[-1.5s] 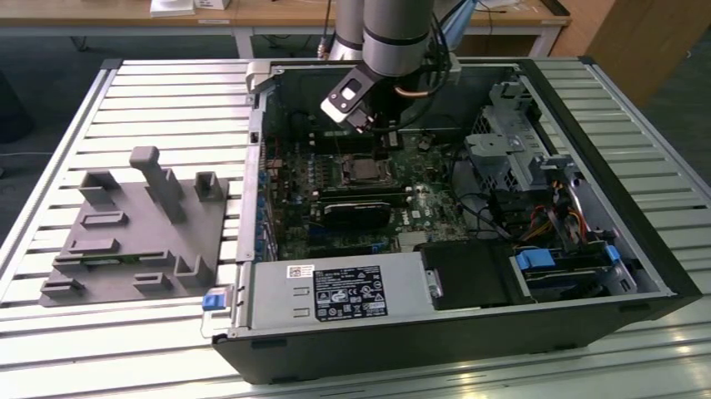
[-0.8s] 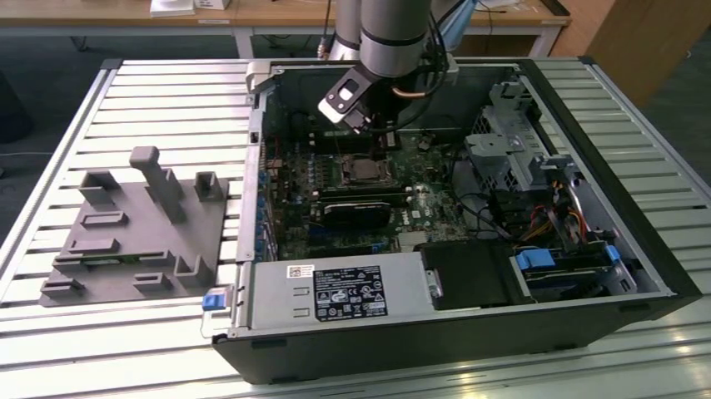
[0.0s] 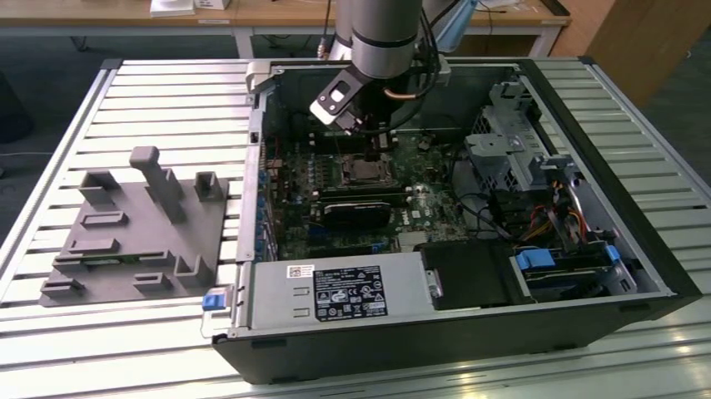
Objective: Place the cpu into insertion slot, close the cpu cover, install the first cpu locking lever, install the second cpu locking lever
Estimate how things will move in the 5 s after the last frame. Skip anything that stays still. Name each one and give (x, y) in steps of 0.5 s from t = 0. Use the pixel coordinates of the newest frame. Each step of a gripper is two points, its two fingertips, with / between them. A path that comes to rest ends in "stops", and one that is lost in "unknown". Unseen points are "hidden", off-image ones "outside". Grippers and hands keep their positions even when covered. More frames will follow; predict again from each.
metal cpu locking lever: (373, 155) (372, 157) (370, 159) (369, 161) (368, 163) (367, 166) stops
gripper: (371, 166)/(371, 165) (368, 166)/(368, 166) (364, 167)/(364, 167) (361, 168)/(361, 167) (358, 169)/(358, 168) (356, 171)/(356, 171) stops

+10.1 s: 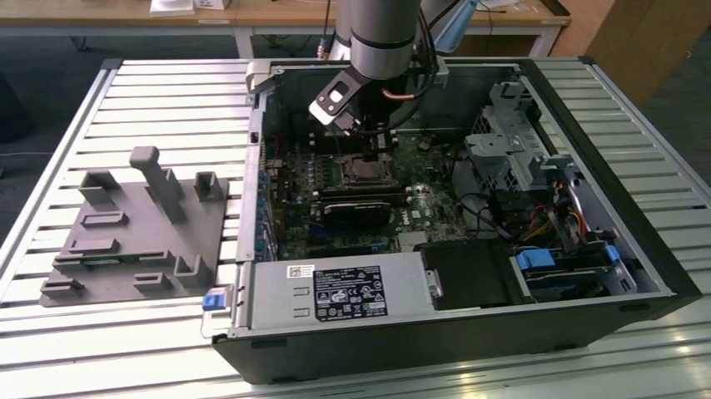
gripper: (370, 166)/(370, 165) (370, 164)/(370, 164) (370, 161)/(370, 161) (371, 157)/(371, 156) (372, 151)/(372, 151) stops

